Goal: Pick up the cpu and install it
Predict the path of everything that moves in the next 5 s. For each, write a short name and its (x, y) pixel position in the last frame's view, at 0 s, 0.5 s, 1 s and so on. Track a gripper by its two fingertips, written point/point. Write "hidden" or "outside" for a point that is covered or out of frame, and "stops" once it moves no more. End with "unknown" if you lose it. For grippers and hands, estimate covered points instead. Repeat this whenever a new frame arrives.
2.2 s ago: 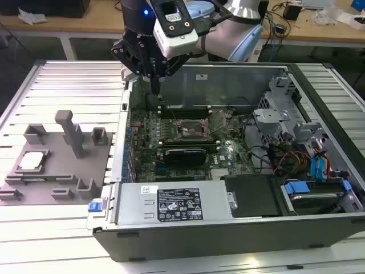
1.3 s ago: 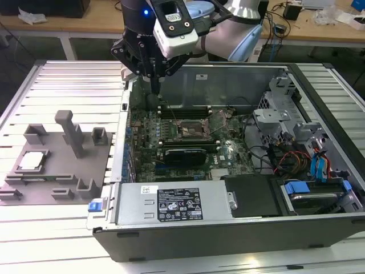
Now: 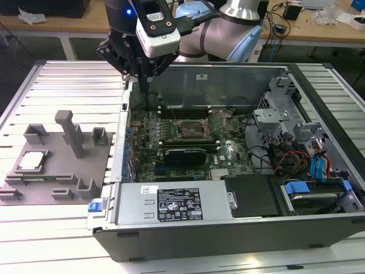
gripper: (145, 92)/(145, 92) (141, 92)/(141, 92) (139, 92)/(138, 92) (136, 92)/(136, 92) (132, 92)/(132, 92) (125, 92)/(125, 92) (120, 92)/(119, 92) (113, 93)/(113, 93) (105, 93)/(104, 93) (101, 93)/(101, 93) (97, 93)/(97, 93)

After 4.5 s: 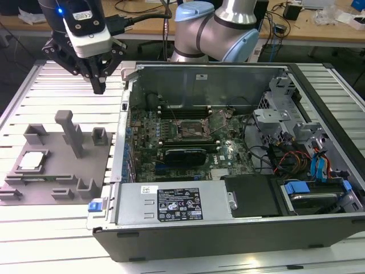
gripper: (101, 93)/(101, 93) (97, 93)/(97, 93) (93, 93)/(93, 93) (89, 93)/(89, 93) (83, 93)/(83, 93) (79, 93)/(78, 93) (74, 93)/(73, 93) (67, 93)/(67, 93) (64, 93)/(64, 93) (61, 93)/(61, 93) (58, 93)/(57, 93)

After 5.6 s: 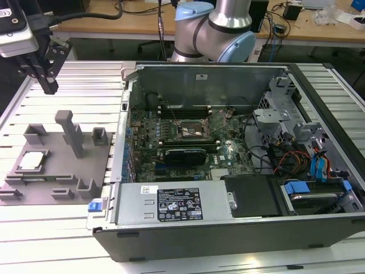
gripper: (53, 93)/(53, 93) (51, 93)/(51, 93) (47, 93)/(47, 93) (41, 93)/(40, 93) (30, 98)/(29, 98) (25, 100)/(24, 100) (20, 103)/(20, 103) (20, 108)/(20, 108) (21, 112)/(21, 112) (22, 115)/(21, 115) (22, 116)/(22, 115)

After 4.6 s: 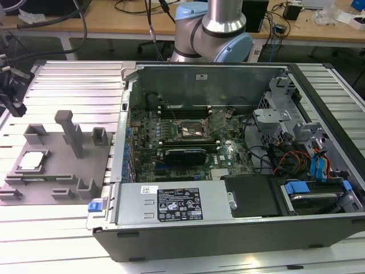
gripper: (22, 115)/(21, 115) (22, 116)/(22, 116) (22, 116)/(22, 116) (23, 116)/(22, 116) (24, 119)/(24, 119) (25, 122)/(25, 122) (26, 126)/(25, 126) (26, 128)/(26, 128) (27, 130)/(26, 130) (27, 132)/(27, 132) (28, 134)/(28, 134)

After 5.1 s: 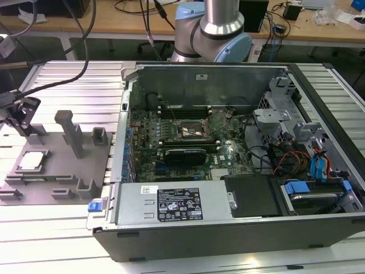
gripper: (28, 134)/(28, 134) (29, 136)/(29, 136) (30, 139)/(29, 139) (30, 142)/(30, 142) (30, 147)/(30, 147) (30, 149)/(30, 149) (30, 151)/(30, 151) (30, 155)/(30, 155) (31, 157)/(30, 157) stops

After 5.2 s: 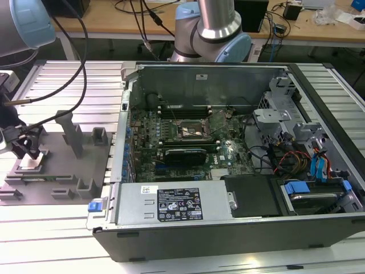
gripper: (36, 157)/(25, 157) (39, 157)/(22, 157) (39, 158)/(23, 157) (40, 158)/(23, 158) (43, 157)/(17, 157) (45, 158)/(18, 158) (45, 160)/(19, 159) stops

